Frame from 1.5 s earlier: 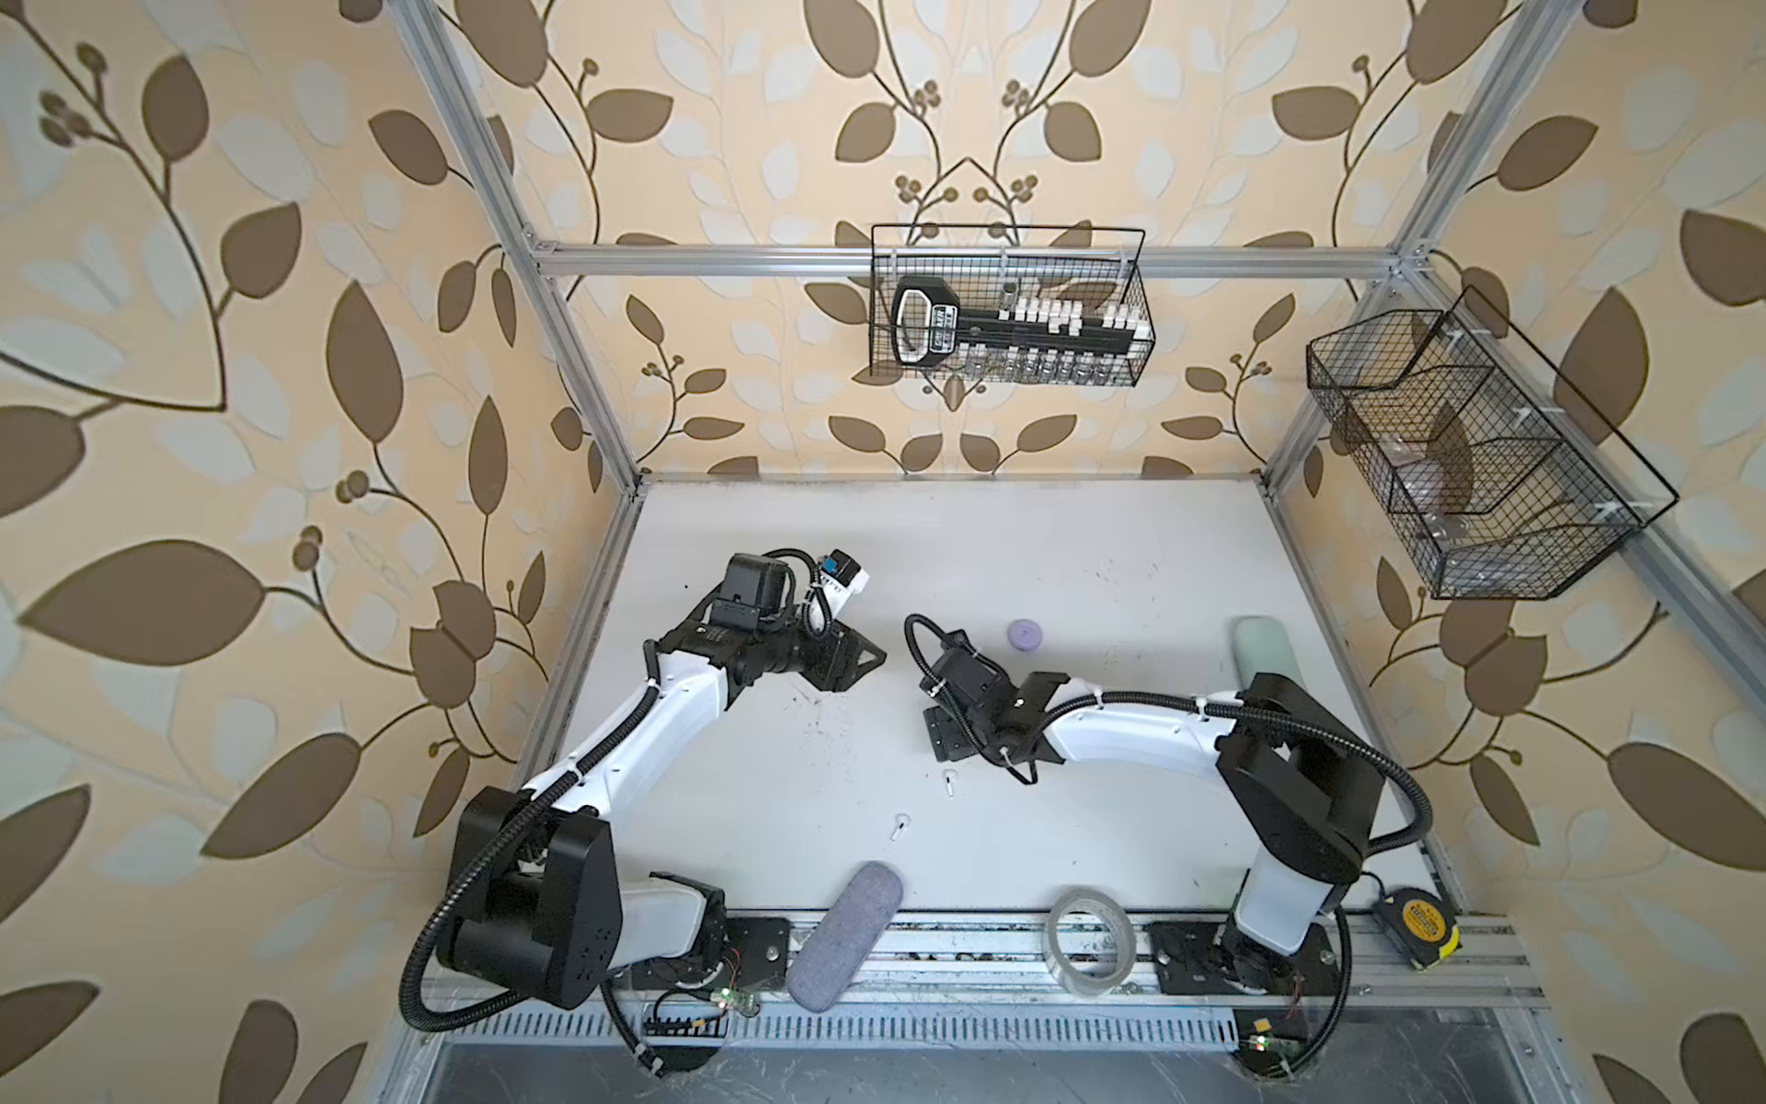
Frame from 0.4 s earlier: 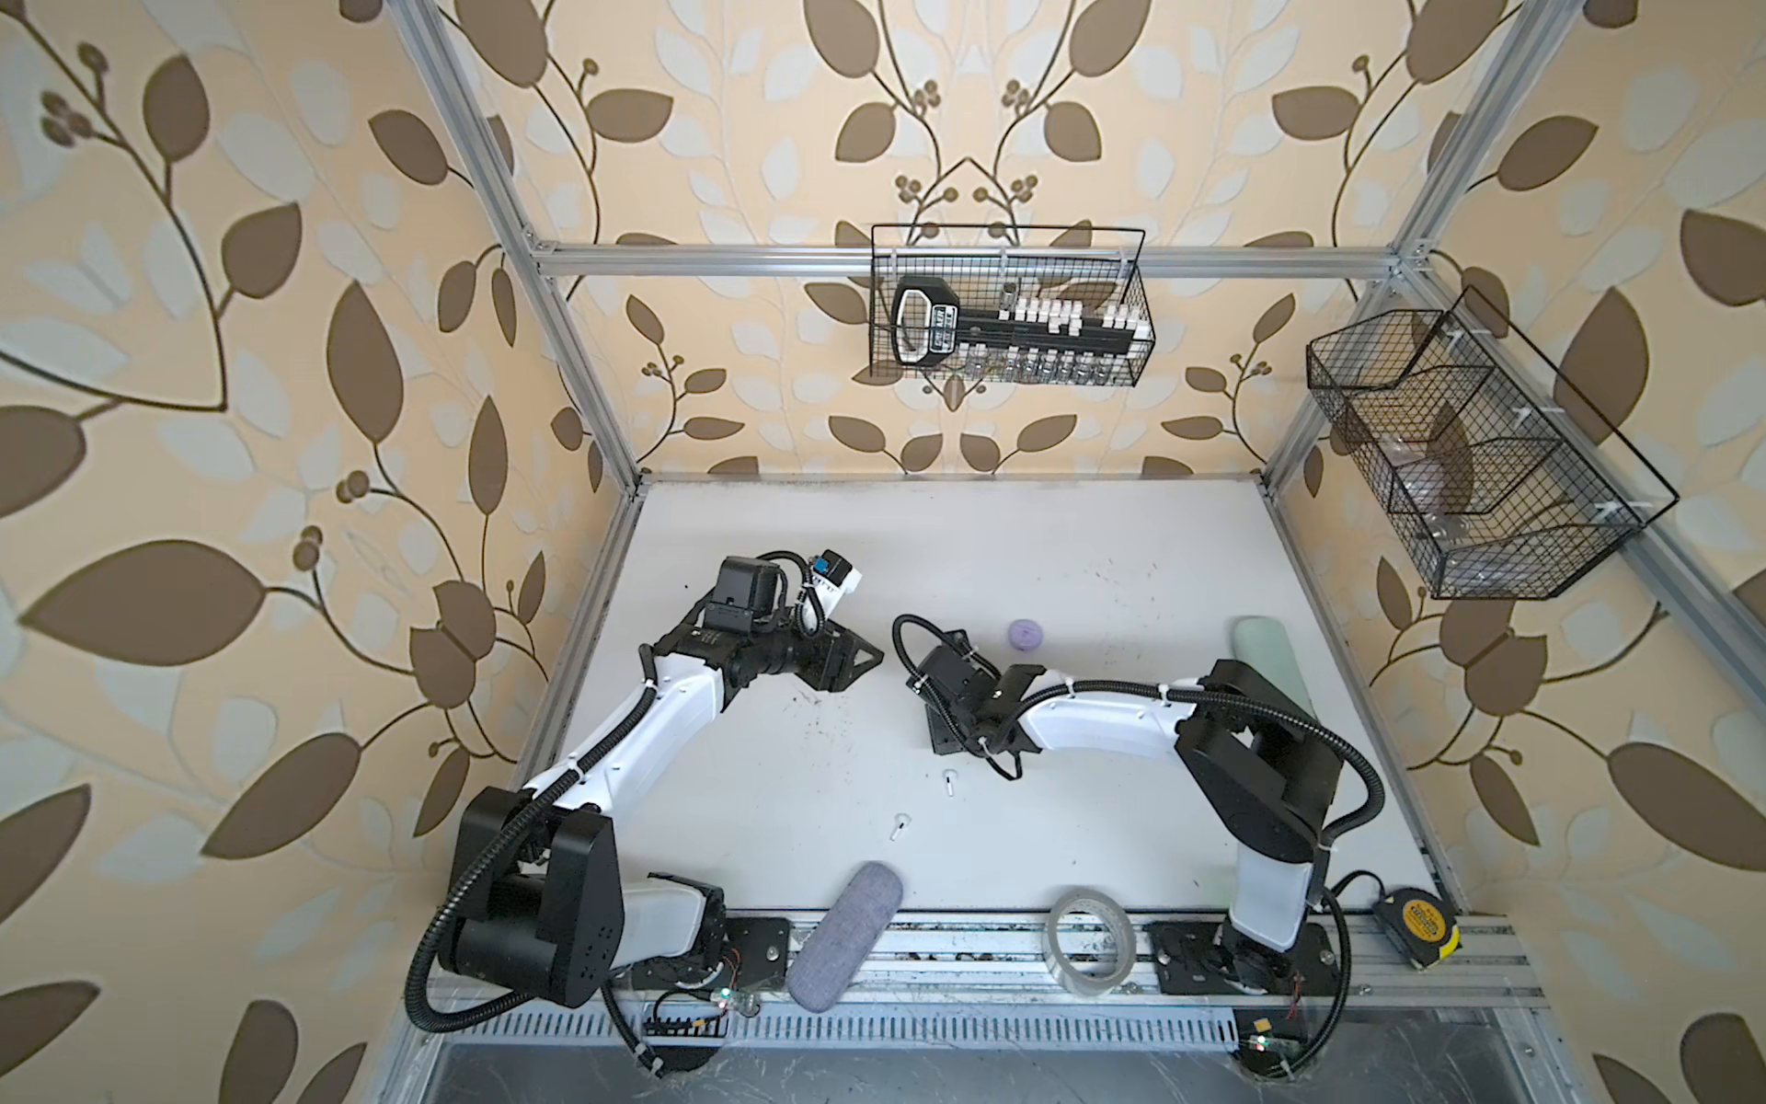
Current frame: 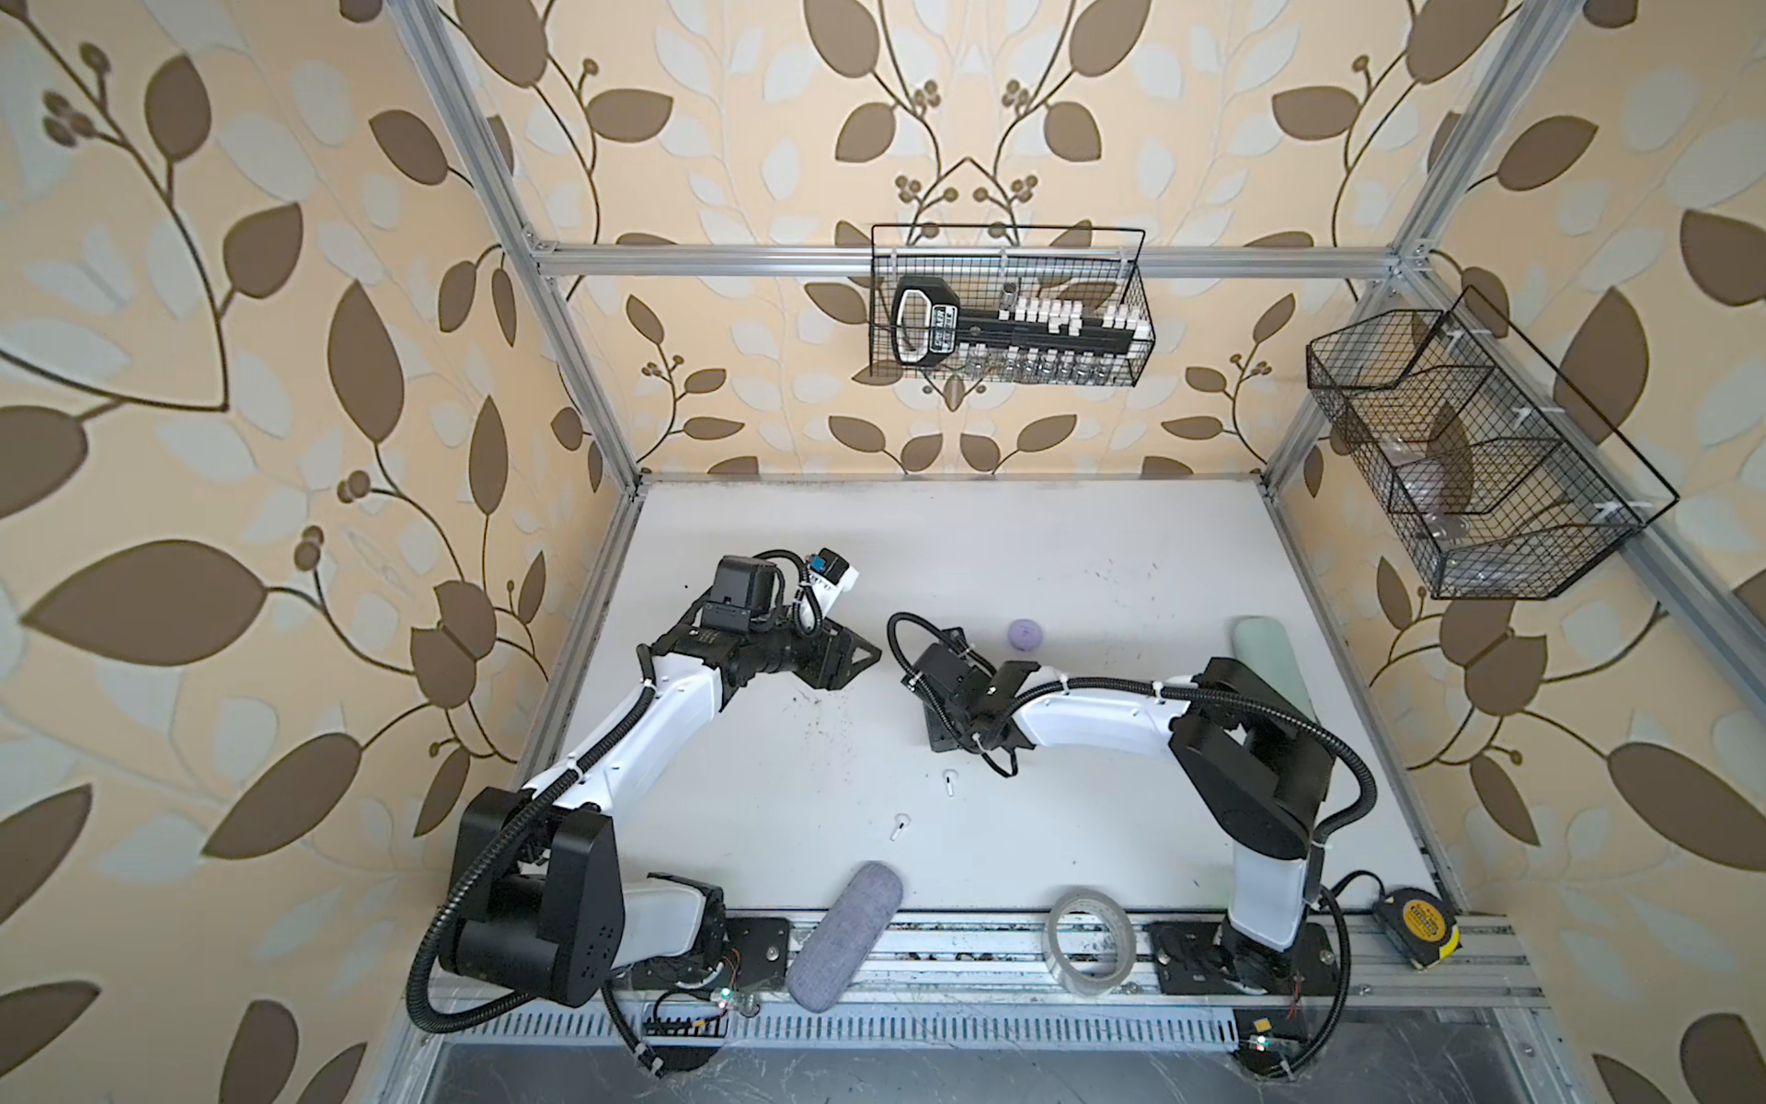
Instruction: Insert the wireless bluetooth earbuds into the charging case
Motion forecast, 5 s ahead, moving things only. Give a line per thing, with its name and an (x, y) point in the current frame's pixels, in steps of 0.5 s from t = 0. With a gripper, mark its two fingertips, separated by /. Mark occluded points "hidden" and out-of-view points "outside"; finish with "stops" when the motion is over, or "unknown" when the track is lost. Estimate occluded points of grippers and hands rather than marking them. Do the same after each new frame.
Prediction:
robot's left gripper: (848, 636)/(878, 655) (848, 635)/(879, 654) (847, 634)/(877, 653) (847, 634)/(877, 653) (845, 634)/(876, 652) (845, 634)/(876, 652) (846, 614)/(878, 631) (866, 624)/(893, 635) (899, 651)/(923, 660) (916, 684)/(935, 686) (927, 702)/(944, 703)

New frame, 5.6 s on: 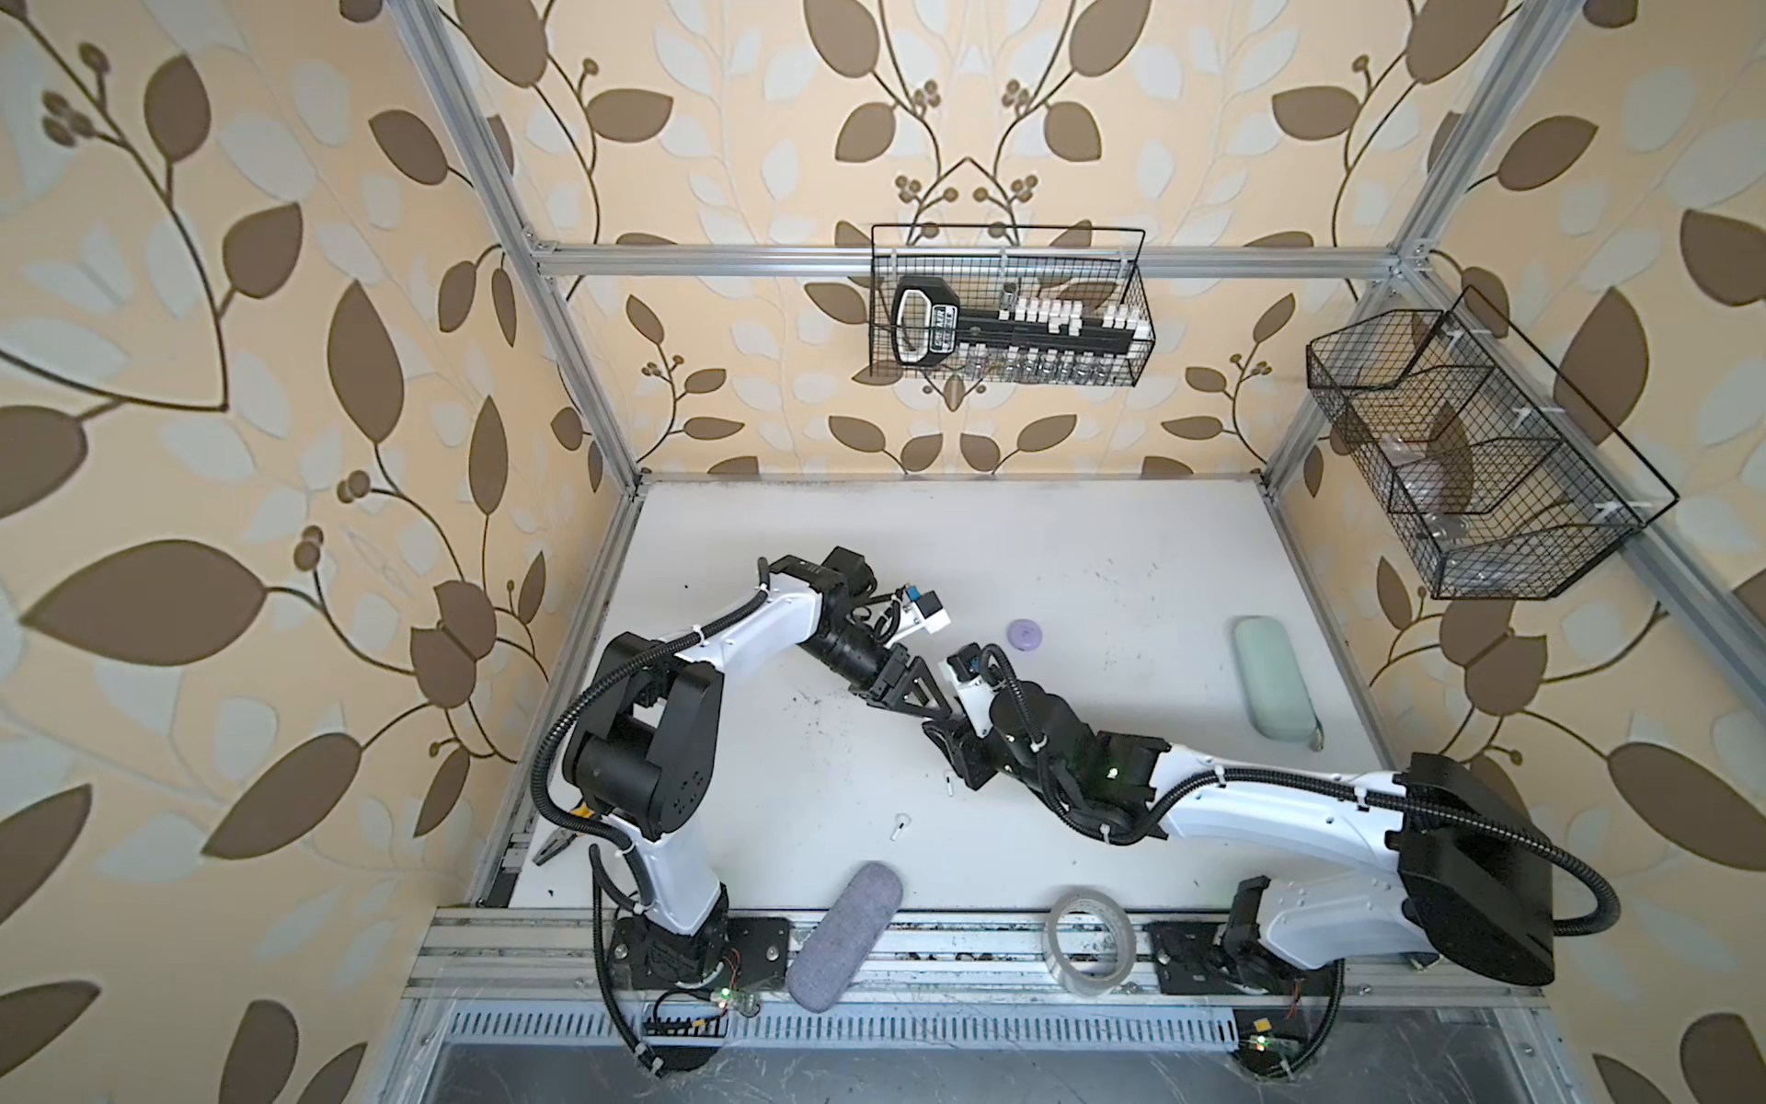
robot's right gripper: (927, 726)/(953, 706) (928, 728)/(954, 707) (927, 727)/(953, 706) (927, 725)/(952, 704) (928, 725)/(954, 704) (925, 729)/(963, 698) (955, 711)/(1002, 680) (991, 695)/(1036, 679) (998, 704)/(1041, 690) (1003, 718)/(1045, 705) (992, 729)/(1033, 716)

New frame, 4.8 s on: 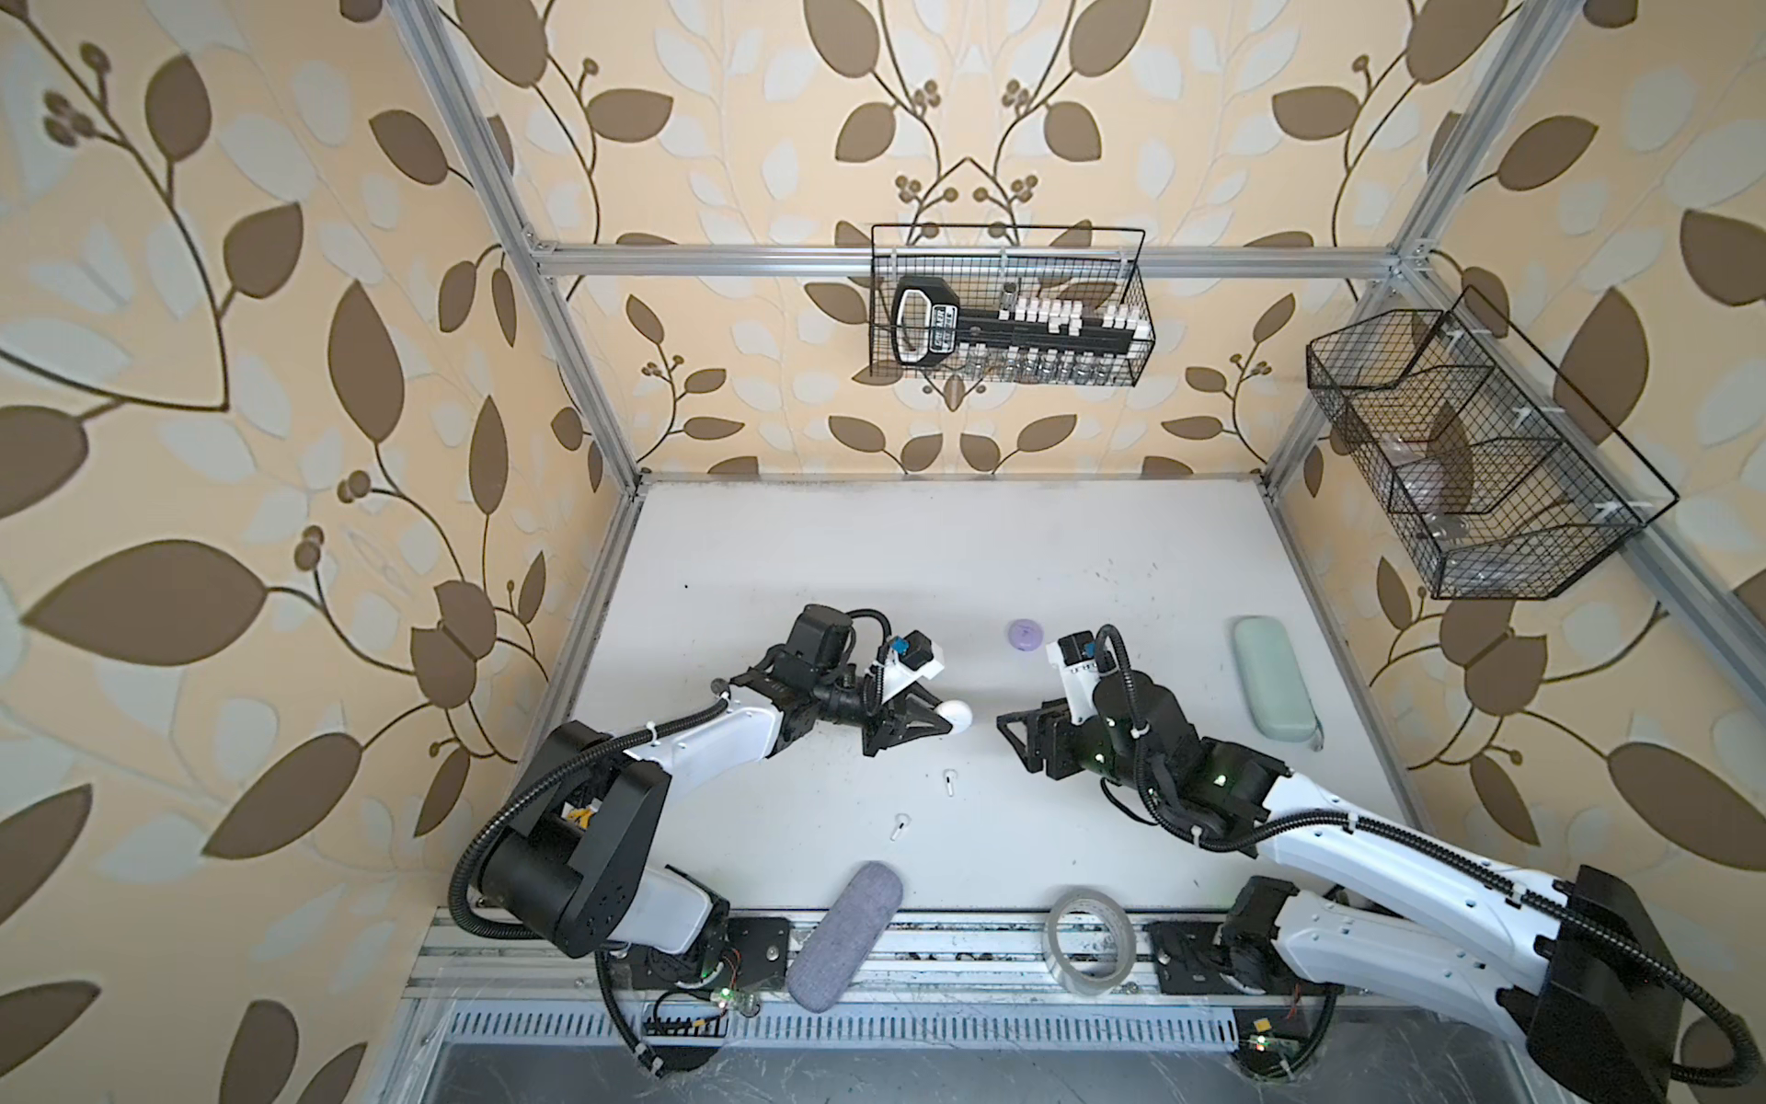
robot's right gripper: (999, 723)/(1041, 711) (977, 743)/(1018, 729) (963, 742)/(1003, 728) (958, 736)/(998, 725) (950, 726)/(989, 717) (958, 713)/(996, 706) (956, 707)/(995, 700) (961, 704)/(998, 698) (979, 726)/(1014, 720) (971, 743)/(1005, 735) (961, 753)/(994, 745)

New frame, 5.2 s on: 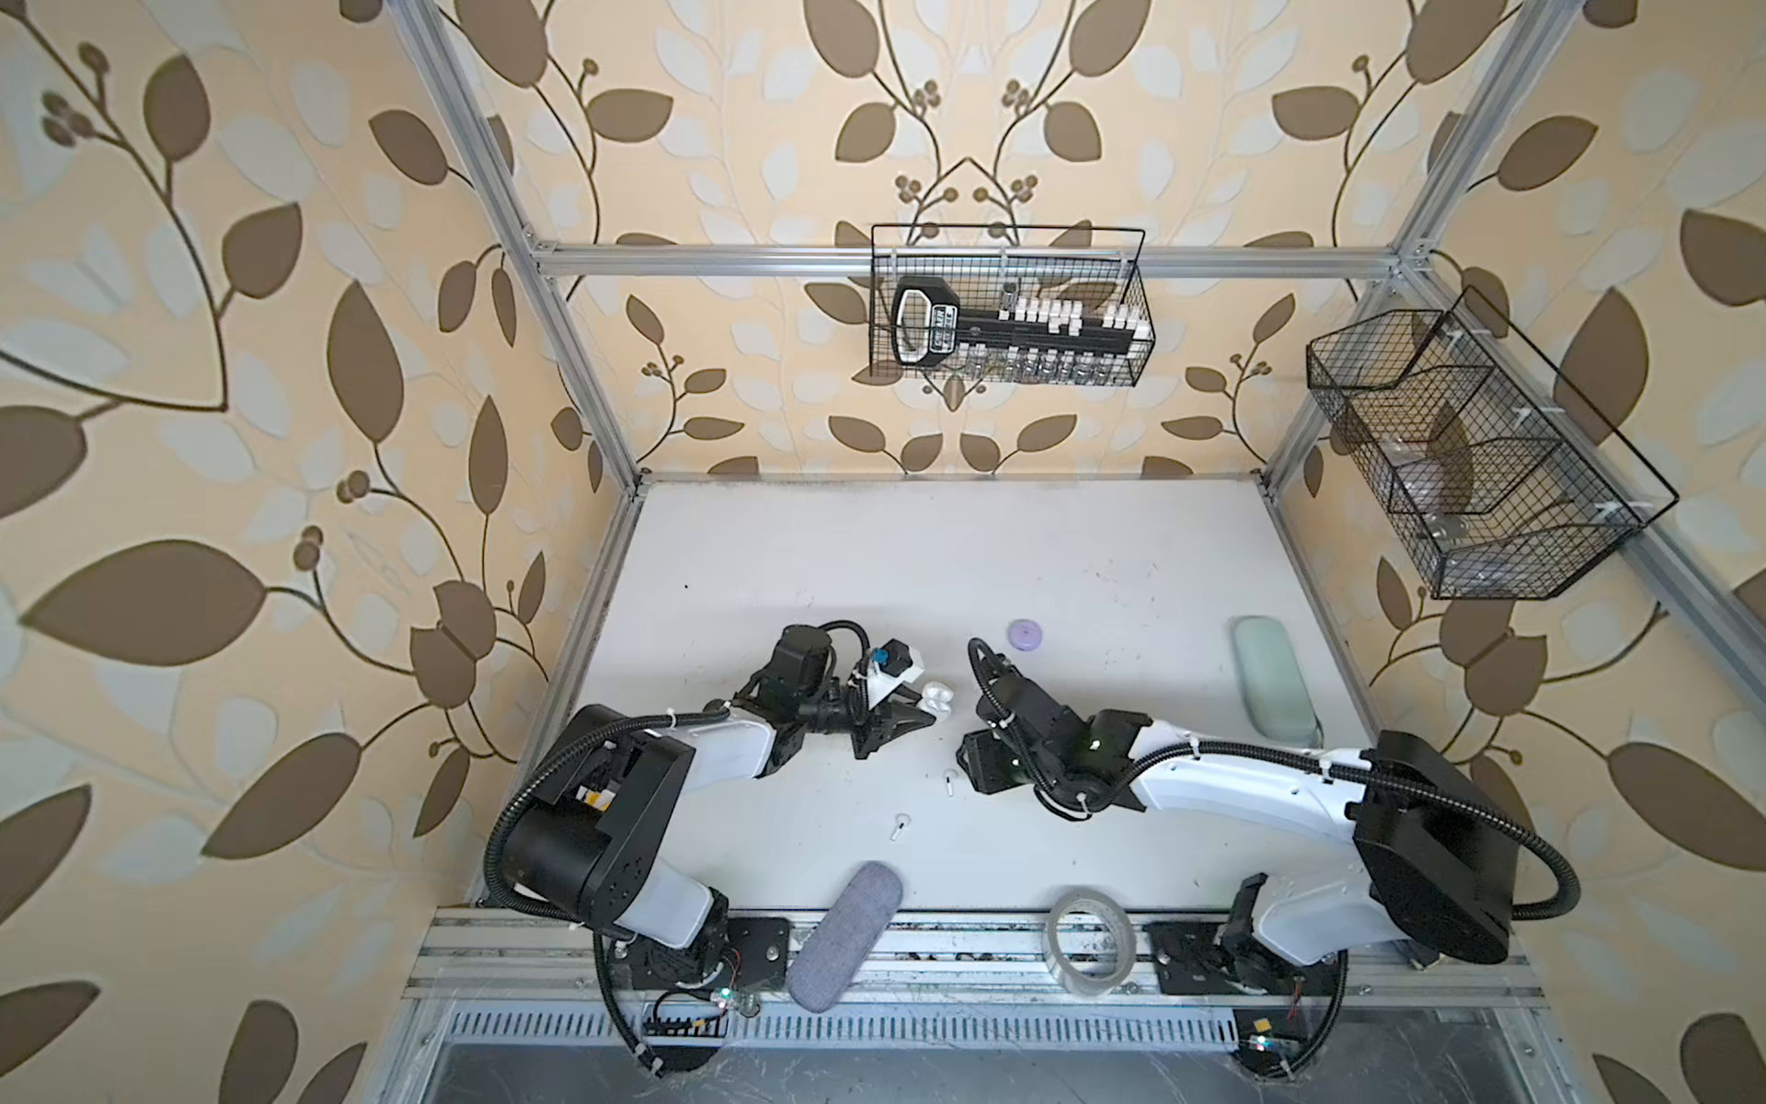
robot's right gripper: (959, 758)/(991, 750) (941, 764)/(972, 756) (934, 778)/(962, 770) stops

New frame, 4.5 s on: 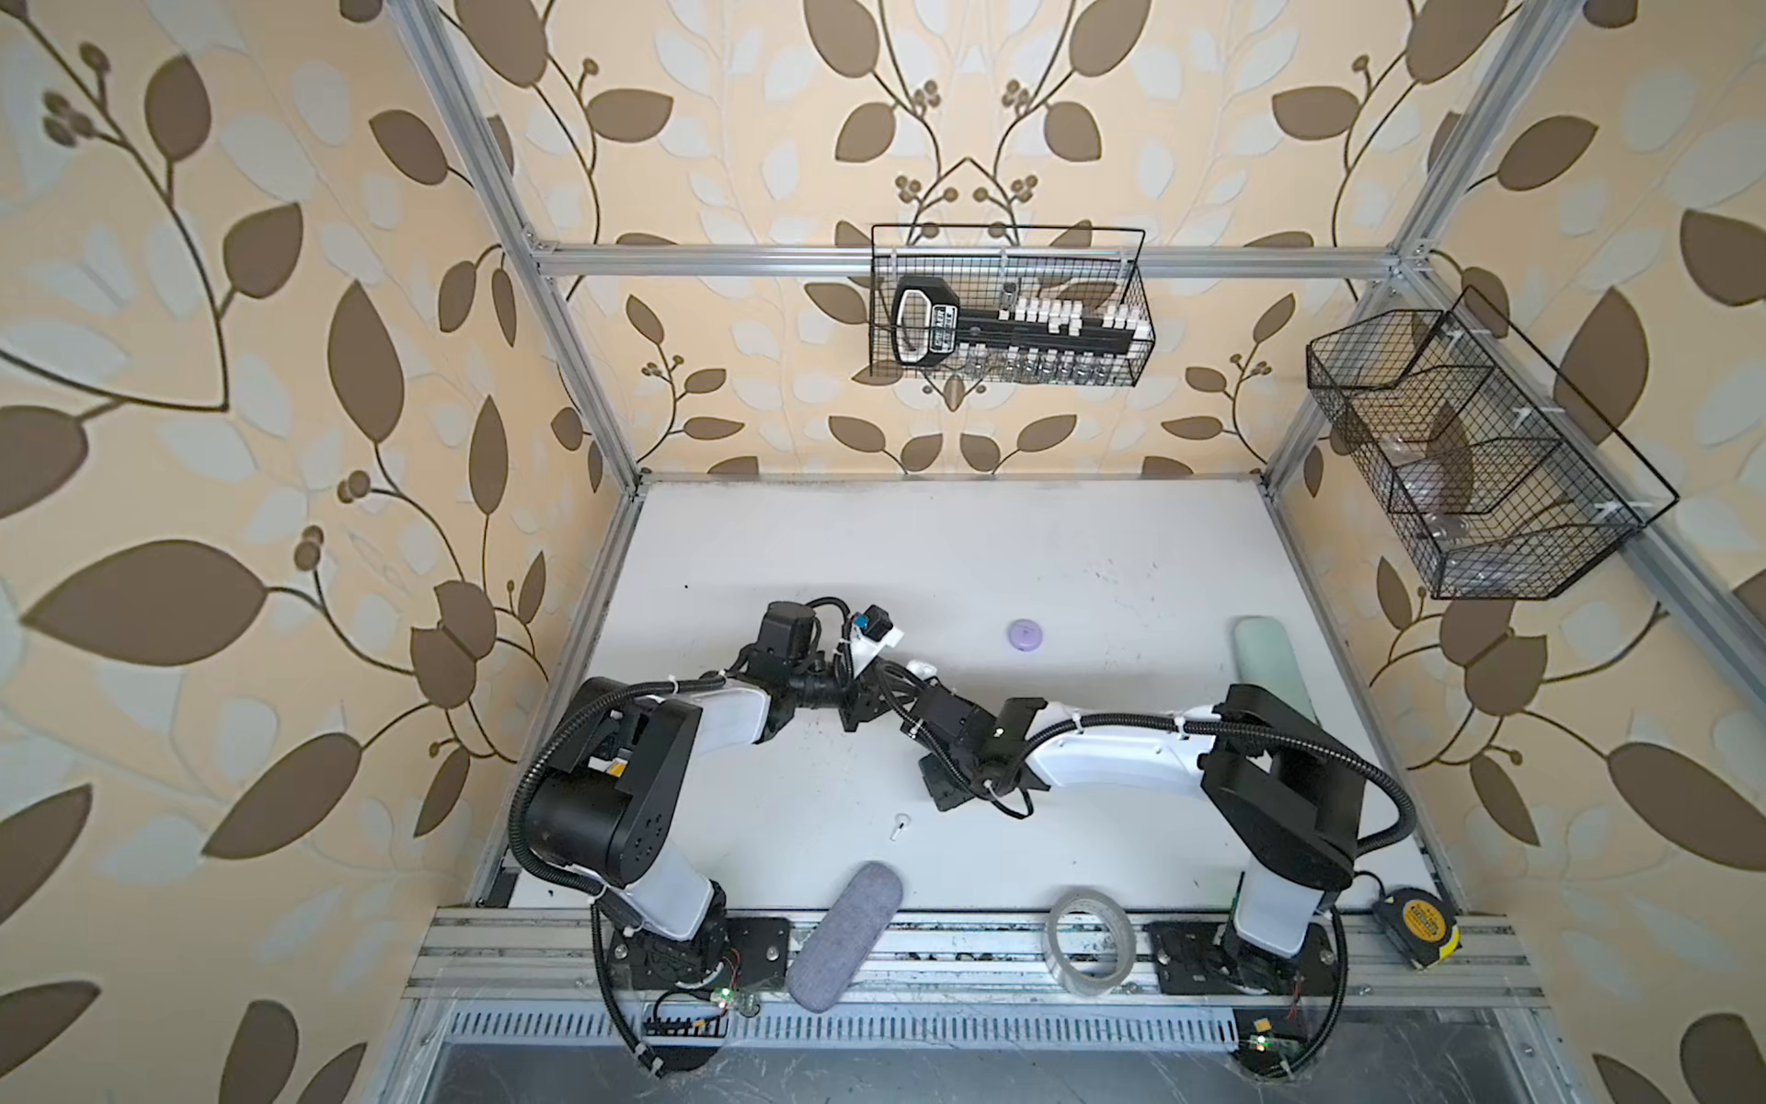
white charging case: (919, 676) (919, 676) (919, 676) (925, 675) (932, 674) (943, 673) (963, 673) stops
white earbud: hidden hidden hidden hidden hidden hidden hidden (1003, 685) (993, 665) stops
robot's left gripper: (914, 684)/(919, 694) (914, 684)/(919, 694) (915, 682)/(919, 693) (915, 681)/(920, 691) (917, 677)/(922, 688) (933, 666)/(937, 676) (967, 677)/(971, 688) stops
robot's right gripper: (938, 781)/(954, 773) (939, 780)/(952, 774) (940, 781)/(951, 775) (943, 778)/(953, 773) (942, 764)/(952, 760) (969, 740)/(979, 737) (1007, 716)/(1018, 714) (1008, 692)/(1019, 691) (997, 668)/(1008, 669) stops

